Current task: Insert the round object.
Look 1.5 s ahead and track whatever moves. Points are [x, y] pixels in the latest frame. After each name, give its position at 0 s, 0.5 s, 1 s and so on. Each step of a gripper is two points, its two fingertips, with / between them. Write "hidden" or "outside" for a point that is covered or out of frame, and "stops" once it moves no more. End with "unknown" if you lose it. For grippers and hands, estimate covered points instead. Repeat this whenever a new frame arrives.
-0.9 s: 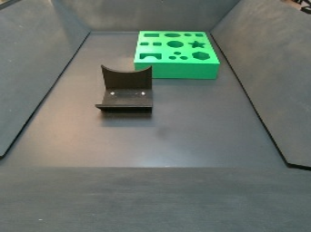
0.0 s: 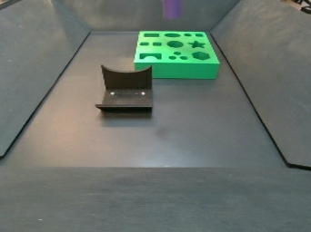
purple cylinder: [172, 0] [174, 15] [177, 28] [176, 36]
robot gripper: outside [164, 9]/[185, 10] [167, 22]/[187, 23] [166, 31]/[186, 31]

